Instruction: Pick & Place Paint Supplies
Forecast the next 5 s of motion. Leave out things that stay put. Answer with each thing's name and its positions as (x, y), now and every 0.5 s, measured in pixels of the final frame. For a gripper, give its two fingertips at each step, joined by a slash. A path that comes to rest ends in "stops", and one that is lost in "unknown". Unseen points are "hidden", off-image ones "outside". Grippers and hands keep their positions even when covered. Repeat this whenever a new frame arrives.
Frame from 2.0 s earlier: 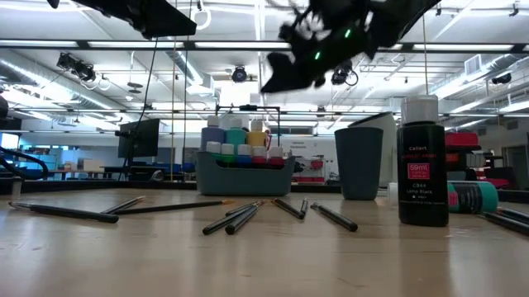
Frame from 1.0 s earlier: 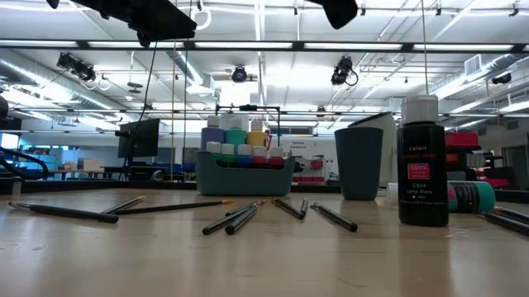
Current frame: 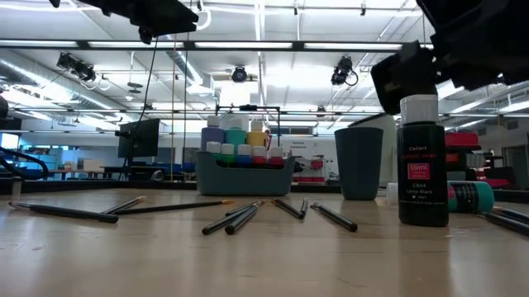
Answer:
black paint bottle: (422, 163) (424, 162) (424, 162) (409, 145) (366, 122) (316, 132) (266, 142) (236, 153) (236, 162) stops
robot's right gripper: (445, 49)/(393, 76) (426, 65)/(379, 87) (408, 60)/(365, 85) (419, 108)/(381, 124) (311, 25)/(311, 34) (228, 80)/(236, 83) (224, 134)/(232, 135) (223, 146)/(232, 146) (217, 118)/(230, 117) (269, 83)/(272, 90) (384, 138)/(375, 148)

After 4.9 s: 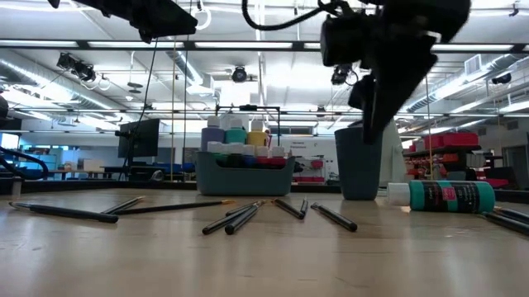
teal paint bottle: (442, 196) (442, 196) (450, 196) (434, 194) (332, 146) (251, 116) (257, 154) (260, 164) stops
robot's right gripper: (376, 130)/(367, 142) (403, 178)/(394, 181) (412, 207)/(403, 206) (391, 199)/(385, 201) (246, 63)/(251, 66) (238, 112)/(246, 113) (246, 142)/(254, 141) (241, 142)/(253, 141) (235, 83)/(245, 84) (364, 108)/(349, 113) (497, 168)/(465, 168)

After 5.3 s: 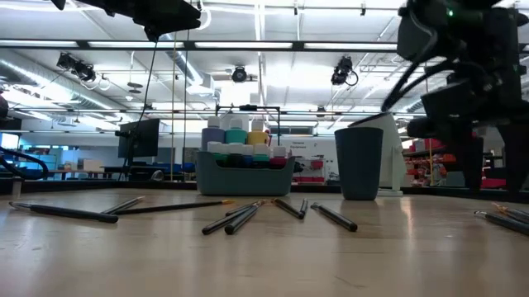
wide paintbrush with orange bristles: (517, 215) (516, 215) (515, 215) (513, 215) (513, 214) (495, 199) (406, 127) (344, 81) (349, 96) (356, 133) (356, 150)
robot's right gripper: (516, 194)/(479, 192) outside/(501, 215) (477, 187)/(448, 186) (517, 201)/(476, 198) (526, 222)/(489, 217) (494, 207)/(493, 207) (393, 112)/(393, 112) (354, 50)/(354, 50) (360, 58)/(360, 58) (364, 104)/(364, 104) (360, 117)/(357, 112)

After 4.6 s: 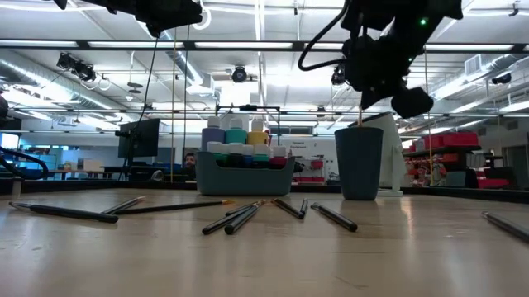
wide paintbrush with orange bristles: (358, 140) (356, 150) (358, 150) (361, 152) stops
thin black paintbrush: (509, 228) (509, 228) (509, 228) (509, 228) (509, 228) (500, 225) (487, 221) (488, 221) (454, 194) (411, 159) (355, 118)
robot's left gripper: (201, 19)/(201, 12) (200, 20)/(201, 13) (202, 22)/(202, 14) (206, 25)/(206, 18) (208, 26)/(208, 19) (208, 24)/(209, 16) (209, 22)/(209, 15) (211, 11)/(211, 3) (211, 10)/(211, 3) (211, 11)/(210, 4) (209, 23)/(210, 12)
robot's right gripper: (363, 109)/(362, 108) (360, 116)/(357, 110) (344, 92)/(344, 87) (310, 58)/(308, 63) (436, 144)/(408, 147) (504, 217)/(463, 212) outside/(513, 209) outside outside outside (366, 116)/(366, 116)

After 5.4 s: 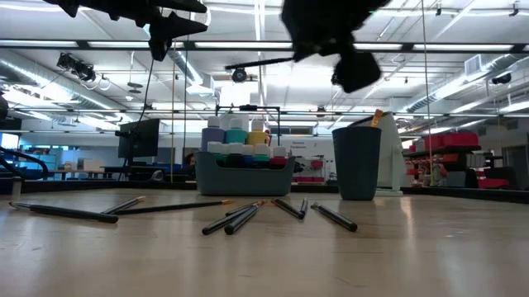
thin black paintbrush: (273, 61) (210, 29) (207, 35) (206, 43) (205, 51) (205, 65) (207, 61) (222, 46) (233, 37) (233, 39) (237, 42)
robot's left gripper: (206, 30)/(206, 13) (223, 59)/(223, 41) (223, 60)/(224, 43) (223, 61)/(225, 44) (224, 62)/(226, 50) (223, 67)/(223, 64) (225, 66)/(225, 65) (240, 32)/(240, 31) (253, 29)/(253, 28) (253, 31)/(253, 30) (252, 39)/(252, 37)
robot's right gripper: (294, 58)/(294, 58) (238, 40)/(238, 40) (235, 42)/(235, 42) (232, 50)/(232, 50) (233, 46)/(233, 46) (232, 50)/(230, 43) (288, 56)/(291, 50) (295, 16)/(298, 20) outside/(253, 12) (242, 3)/(247, 15) (245, 11)/(246, 12)

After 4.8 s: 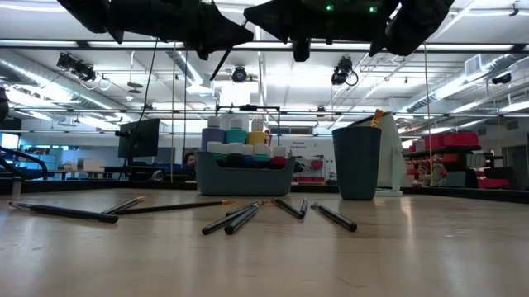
thin black paintbrush: (234, 40) (257, 48) (327, 72) (337, 105) (346, 137) (352, 157) stops
robot's left gripper: (252, 37)/(252, 36) (249, 51)/(250, 47) (248, 53)/(249, 50) (248, 54)/(249, 50) (248, 56)/(248, 53) (247, 59)/(247, 56) (218, 109)/(220, 105) (161, 151)/(167, 148) (157, 144)/(164, 141) (145, 142)/(152, 137) (121, 193)/(133, 191)
robot's right gripper: (245, 13)/(246, 14) (267, 13)/(268, 13) (332, 41)/(332, 42) (331, 85)/(331, 85) (330, 114)/(332, 113) (308, 88)/(313, 87) (281, 52)/(284, 58) (279, 50)/(282, 55) (278, 47)/(280, 50) (271, 22)/(273, 24) (270, 16)/(272, 16)

